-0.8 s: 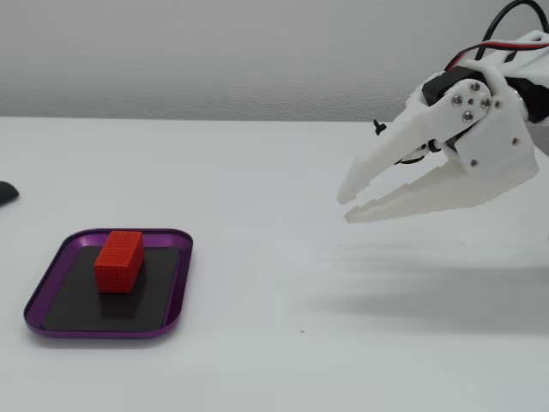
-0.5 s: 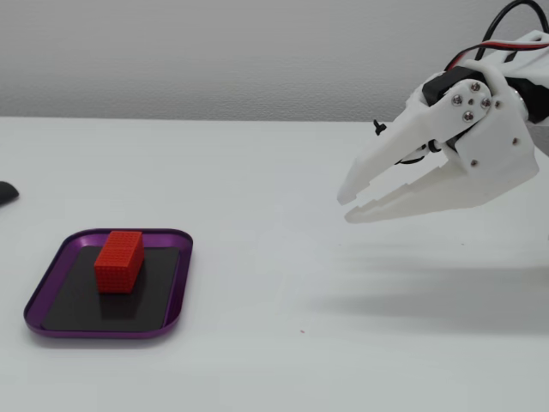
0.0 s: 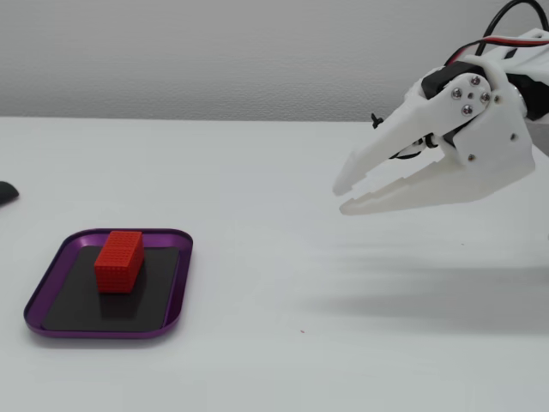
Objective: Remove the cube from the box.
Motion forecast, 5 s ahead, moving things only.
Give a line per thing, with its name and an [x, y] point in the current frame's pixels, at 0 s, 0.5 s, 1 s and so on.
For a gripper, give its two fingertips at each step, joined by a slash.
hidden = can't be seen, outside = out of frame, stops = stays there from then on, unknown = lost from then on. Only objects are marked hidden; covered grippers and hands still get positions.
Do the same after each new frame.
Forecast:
red block: [119, 262] [119, 262] [119, 262] [119, 262] [119, 262] [119, 259] [119, 256] [120, 254] [123, 253] [126, 252] [143, 53]
white robot gripper: [335, 193]/[341, 209] [321, 113]/[324, 131] [193, 135]/[230, 161] [65, 157]/[136, 191] [90, 276]/[164, 289] [81, 256]/[152, 272] [71, 236]/[141, 254] [71, 229]/[135, 248] [86, 243]/[138, 259] [100, 256]/[142, 270] [124, 43]/[160, 68]

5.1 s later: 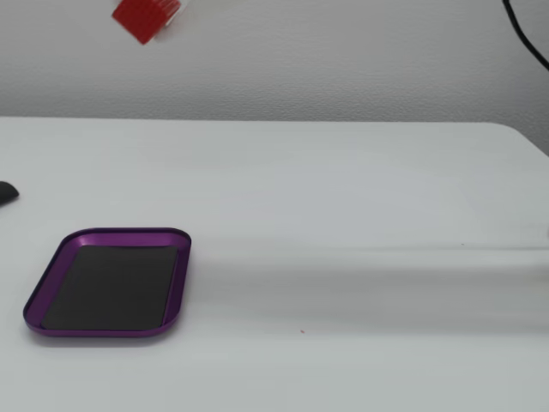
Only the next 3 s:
red block: [146, 13] [270, 135] [344, 200] [341, 182] [266, 322] [214, 363] [214, 363]
white robot gripper: [129, 0]/[164, 27] [248, 128]/[280, 152] [320, 196]/[348, 220] [318, 177]/[342, 204] [318, 176]/[336, 202] [317, 38]/[331, 88] [313, 139]/[345, 195]

